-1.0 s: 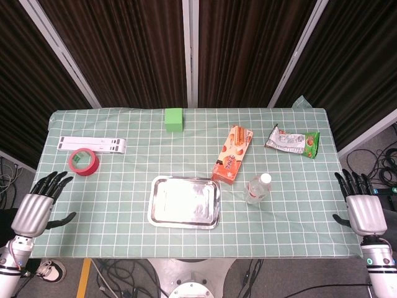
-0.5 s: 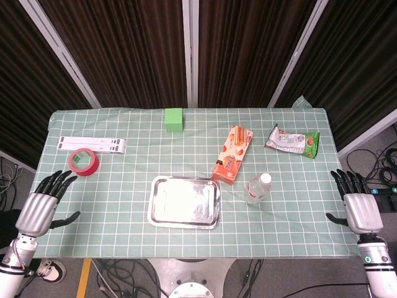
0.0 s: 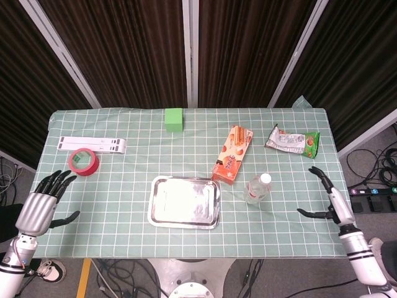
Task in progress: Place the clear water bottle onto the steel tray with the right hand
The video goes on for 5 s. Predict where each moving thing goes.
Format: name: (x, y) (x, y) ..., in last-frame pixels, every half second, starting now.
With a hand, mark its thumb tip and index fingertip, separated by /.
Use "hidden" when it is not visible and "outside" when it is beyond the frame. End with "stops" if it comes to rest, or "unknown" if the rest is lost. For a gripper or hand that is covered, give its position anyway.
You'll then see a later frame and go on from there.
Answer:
clear water bottle: (257, 189) (257, 188) (255, 186) (259, 186) (226, 167) (236, 171) (246, 167) (242, 169) (249, 172) (228, 179) (198, 188)
left hand: (79, 212)/(76, 176) (76, 211)/(73, 175) (75, 211)/(73, 176) (75, 212)/(72, 176) (75, 211)/(72, 175) (76, 211)/(73, 175) (77, 212)/(75, 177) (78, 212)/(75, 176) (75, 213)/(72, 178) (75, 212)/(72, 176) (68, 213)/(63, 177)
right hand: (298, 209)/(309, 169) (252, 207)/(256, 171) (243, 199)/(243, 176) (244, 197)/(246, 181) (213, 178)/(215, 162) (222, 181)/(225, 165) (230, 177)/(232, 160) (226, 179)/(228, 164) (233, 182)/(236, 168) (213, 190)/(214, 174) (184, 201)/(185, 184)

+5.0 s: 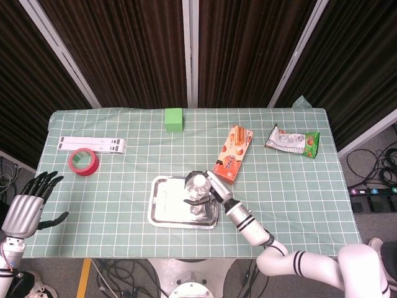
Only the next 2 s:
clear water bottle: (198, 188) (191, 193) (189, 196) stops
right hand: (184, 201)/(185, 184) (179, 207)/(180, 187) (183, 214)/(177, 177) (245, 211)/(239, 169) (306, 207)/(302, 163)

